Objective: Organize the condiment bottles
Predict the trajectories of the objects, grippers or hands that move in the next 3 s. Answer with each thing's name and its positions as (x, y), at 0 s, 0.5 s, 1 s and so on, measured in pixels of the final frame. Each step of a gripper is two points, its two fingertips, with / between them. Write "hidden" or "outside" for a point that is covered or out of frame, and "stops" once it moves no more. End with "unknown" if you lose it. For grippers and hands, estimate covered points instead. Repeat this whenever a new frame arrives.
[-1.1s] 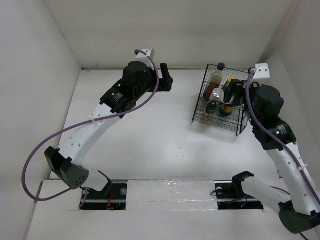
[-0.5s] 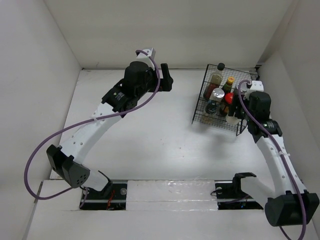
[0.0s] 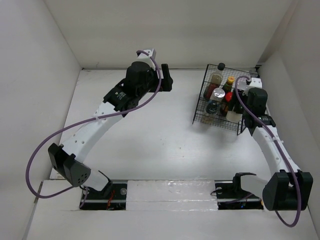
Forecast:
white bottle with dark cap: (234, 113) (234, 116) hidden hidden hidden hidden (226, 118)
robot's left gripper: (153, 80)/(173, 80) (154, 82)/(174, 83) (155, 86)/(174, 86) (152, 87)/(172, 88) (151, 89)/(171, 90) (150, 89)/(170, 89) (144, 68)/(165, 67)
robot's right gripper: (230, 102)/(243, 103) (230, 104)/(243, 106) (233, 102)/(247, 105) (232, 106)/(244, 110) (225, 109)/(237, 114) (224, 107)/(241, 114) (221, 99)/(240, 100)

